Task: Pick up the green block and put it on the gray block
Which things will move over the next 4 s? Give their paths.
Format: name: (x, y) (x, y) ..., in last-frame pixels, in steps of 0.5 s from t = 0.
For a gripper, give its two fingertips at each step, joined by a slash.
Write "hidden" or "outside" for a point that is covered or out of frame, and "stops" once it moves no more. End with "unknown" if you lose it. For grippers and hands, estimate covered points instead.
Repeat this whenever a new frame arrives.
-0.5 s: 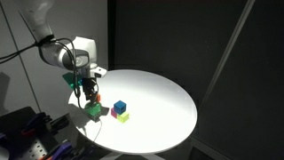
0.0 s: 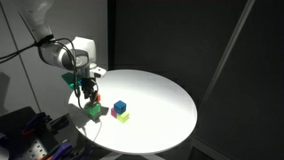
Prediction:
gripper: (93, 107)/(87, 99) (89, 105)/(82, 98) (86, 102)/(78, 95) (88, 96)/(79, 90) (91, 89)/(83, 82) (91, 82)/(84, 76) (86, 79)/(79, 72) (79, 78)/(71, 71) (75, 76)/(67, 69)

